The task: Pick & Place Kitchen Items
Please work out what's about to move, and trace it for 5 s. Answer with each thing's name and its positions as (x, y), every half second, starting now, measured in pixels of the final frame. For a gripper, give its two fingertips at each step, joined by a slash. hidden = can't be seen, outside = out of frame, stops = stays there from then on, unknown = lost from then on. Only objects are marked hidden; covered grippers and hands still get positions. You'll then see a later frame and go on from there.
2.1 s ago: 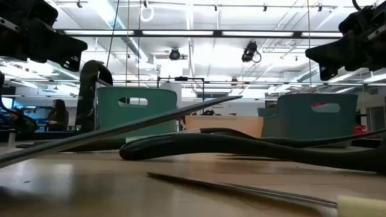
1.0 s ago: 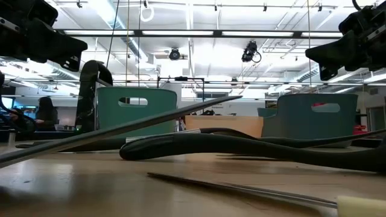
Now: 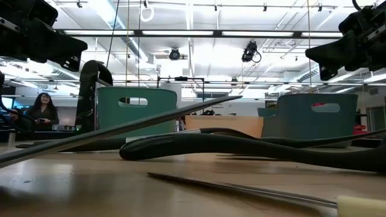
robot's left gripper: (84, 48)/(83, 47) (84, 48)/(83, 47) (84, 48)/(83, 47) (84, 48)/(83, 47) (84, 48)/(83, 47) (85, 46)/(83, 46) (88, 47)/(87, 46) (96, 37)/(96, 37) (98, 16)/(98, 16) (2, 2)/(0, 1) outside

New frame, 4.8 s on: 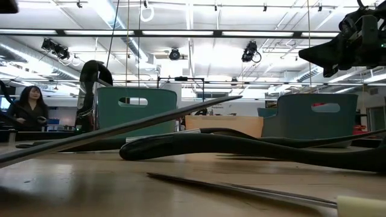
black slotted spatula: (93, 136) (93, 136) (93, 136) (93, 134) (90, 132) (84, 131) hidden hidden hidden (103, 6) (120, 11)
robot's left gripper: outside outside outside outside outside outside outside outside (112, 6)/outside (104, 24)/(97, 15) (123, 16)/(124, 15)

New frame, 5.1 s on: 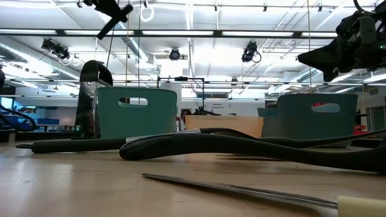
black slotted spatula: (124, 11) (143, 44) (133, 55) (128, 58) (125, 60) (115, 78) (139, 102) (134, 107) (138, 110) stops
robot's left gripper: (123, 22)/(124, 23) (114, 47)/(113, 51) (97, 49)/(95, 53) (102, 42)/(99, 47) (110, 37)/(104, 41) (109, 60)/(103, 64) (122, 77)/(115, 80) (125, 83)/(117, 87) (126, 67)/(115, 74) outside outside

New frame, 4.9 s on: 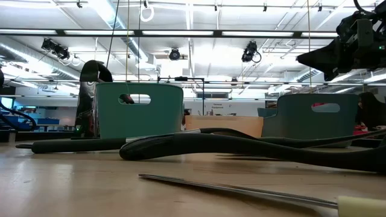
cream-handled knife: (296, 198) (296, 198) (296, 198) (296, 198) (296, 198) (296, 198) (296, 198) (292, 197) (289, 195) (286, 194) (282, 191)
robot's left gripper: outside outside (112, 41)/(112, 41) (106, 47)/(106, 47) (107, 55)/(106, 55) (107, 49)/(107, 49) (107, 49)/(107, 49) (107, 49)/(107, 49) (107, 52)/(107, 52) stops
robot's right gripper: (297, 59)/(297, 60) (300, 54)/(299, 55) (300, 52)/(299, 53) (302, 32)/(302, 32) (283, 0)/(282, 1) outside outside outside outside outside outside

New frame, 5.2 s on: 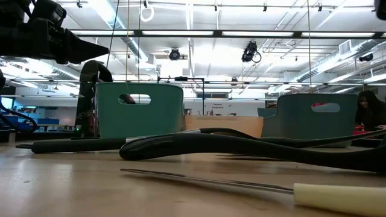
cream-handled knife: (280, 190) (277, 192) (273, 188) (270, 186) (269, 186) (268, 186) (258, 187) (238, 186) (238, 185) (236, 184) (232, 183)
robot's left gripper: (107, 52)/(107, 52) (99, 43)/(99, 43) (99, 46)/(99, 46) (109, 58)/(109, 58) (126, 134)/(126, 134) (121, 139)/(121, 139) (111, 162)/(111, 163) (110, 172)/(110, 172) (97, 163)/(97, 163) (93, 174)/(93, 174) (78, 193)/(78, 194)

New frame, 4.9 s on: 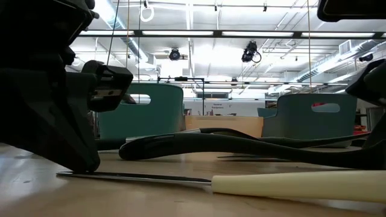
cream-handled knife: (232, 183) (232, 183) (235, 167) (253, 104) hidden hidden (305, 6) (264, 16) (242, 61) (220, 105) hidden
robot's left gripper: (78, 193)/(78, 193) (75, 197)/(75, 197) (91, 130)/(86, 132) outside (89, 36)/(88, 35) (89, 36)/(88, 35) (96, 37)/(96, 37) stops
robot's right gripper: outside outside outside outside/(371, 98) outside outside (306, 3)/(304, 9) (274, 30)/(277, 33) (244, 94)/(248, 94) (227, 109)/(231, 110) (230, 125)/(234, 126)

